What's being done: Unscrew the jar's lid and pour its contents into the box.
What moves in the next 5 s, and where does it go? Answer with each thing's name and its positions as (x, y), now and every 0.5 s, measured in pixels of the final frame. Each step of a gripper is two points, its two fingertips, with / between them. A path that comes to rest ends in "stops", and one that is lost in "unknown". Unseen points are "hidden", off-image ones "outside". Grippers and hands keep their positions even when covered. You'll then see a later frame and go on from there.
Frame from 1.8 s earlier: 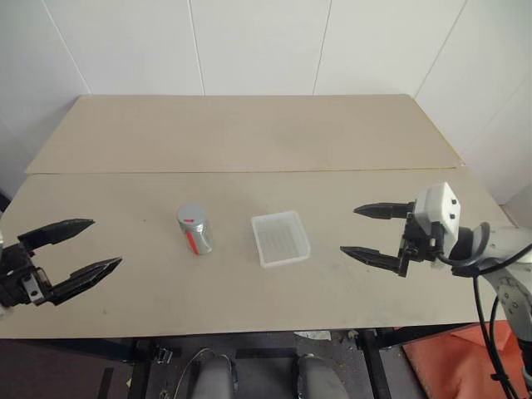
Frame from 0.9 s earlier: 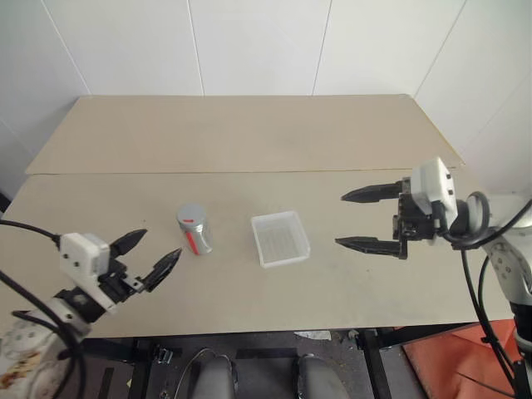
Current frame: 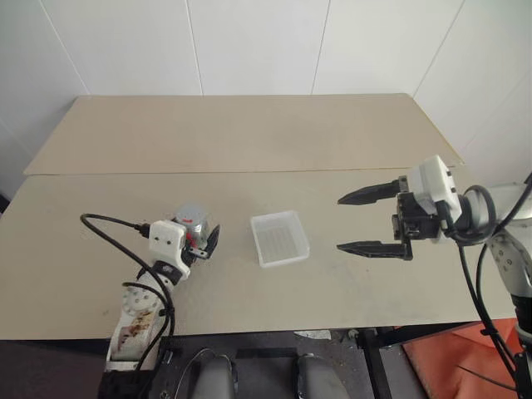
silver jar with red stripe: (195, 231) (195, 231) (197, 228) (188, 189) (239, 202) (247, 202) (247, 203) (242, 220) (225, 203) (234, 201) (218, 201)
gray lid with red mark: (190, 214) (190, 214) (193, 211) (180, 166) (236, 177) (244, 178) (245, 180) (241, 197) (220, 179) (230, 178) (213, 177)
left gripper: (182, 216)/(219, 224) (180, 216)/(219, 220) (183, 212)/(215, 215) (191, 172)/(215, 186) (254, 190)/(263, 210) (262, 192)/(270, 211) (261, 193)/(269, 214) (258, 213)/(262, 237) (248, 192)/(248, 214) (252, 190)/(257, 210) (239, 190)/(242, 211)
right gripper: (338, 202)/(336, 246) (338, 203)/(338, 248) (335, 200)/(334, 247) (305, 174)/(296, 216) (251, 147)/(232, 182) (241, 154)/(224, 187) (233, 162)/(222, 191) (218, 184)/(231, 216) (254, 157)/(253, 199) (222, 149)/(205, 185) (241, 147)/(227, 181)

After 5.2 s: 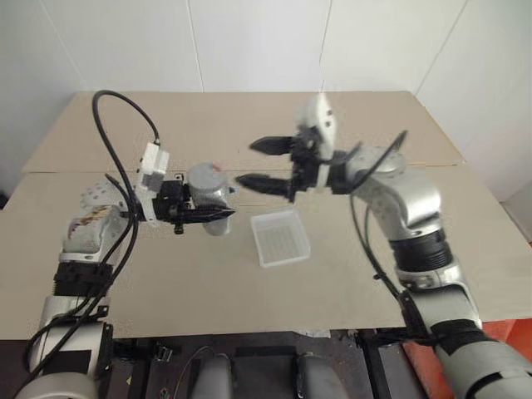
silver jar with red stripe: (212, 201) (214, 200) (228, 197) (223, 199) (218, 202) (222, 202) (224, 202) (224, 202) (235, 192) (247, 178) (260, 165)
gray lid with red mark: (206, 177) (209, 177) (223, 172) (218, 175) (212, 179) (217, 179) (220, 178) (220, 177) (259, 188) (305, 209) (351, 230)
left gripper: (234, 190)/(236, 211) (238, 189)/(239, 210) (249, 186)/(252, 207) (245, 188)/(247, 210) (240, 191)/(240, 213) (243, 192)/(244, 213) (244, 192)/(247, 214) (244, 192)/(247, 214) (254, 186)/(258, 198) (266, 178)/(271, 178) (278, 170)/(284, 159)
right gripper: (249, 146)/(235, 179) (253, 140)/(240, 178) (212, 148)/(199, 189) (226, 147)/(214, 185) (249, 149)/(235, 184) (230, 153)/(218, 191) (216, 158)/(202, 194) (210, 161)/(200, 190) (246, 168)/(236, 195) (287, 185)/(276, 211) (327, 202)/(315, 228)

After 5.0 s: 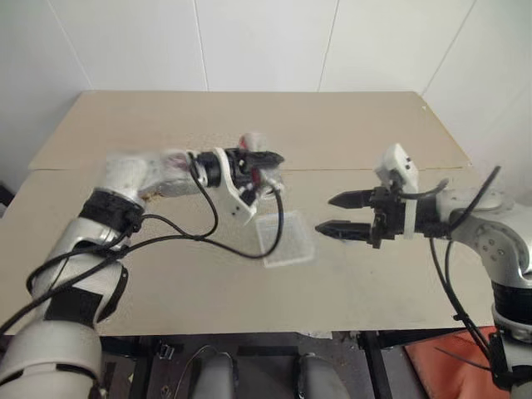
silver jar with red stripe: (260, 165) (265, 157) (262, 145) (266, 156) (278, 175) (289, 194) (258, 148) (224, 190) (213, 176) (252, 171) (288, 199)
left gripper: (278, 170)/(284, 159) (278, 161)/(285, 150) (272, 145)/(278, 131) (266, 147)/(283, 152) (283, 176)/(297, 175) (301, 204)/(310, 197) (268, 144)/(276, 131) (213, 180)/(239, 186) (204, 165)/(230, 170) (258, 172)/(273, 168) (302, 209)/(310, 201)
right gripper: (327, 202)/(315, 228) (321, 202)/(309, 229) (318, 199)/(305, 228) (317, 197)/(304, 226) (316, 195)/(303, 225) (315, 194)/(302, 224) (316, 195)/(302, 225) (315, 196)/(302, 227) (314, 195)/(301, 226) (315, 194)/(302, 226) (321, 186)/(307, 217)

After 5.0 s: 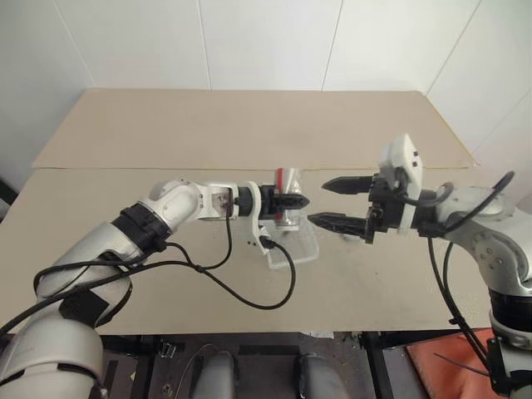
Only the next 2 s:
silver jar with red stripe: (288, 199) (278, 187) (234, 150) (222, 195) (215, 198)
left gripper: (302, 209)/(310, 201) (287, 194)/(298, 189) (224, 143)/(248, 151) (211, 182)/(238, 189) (184, 218)/(209, 240)
right gripper: (321, 186)/(307, 217) (325, 180)/(309, 211) (325, 186)/(312, 217) (326, 192)/(313, 222) (332, 202)/(318, 232)

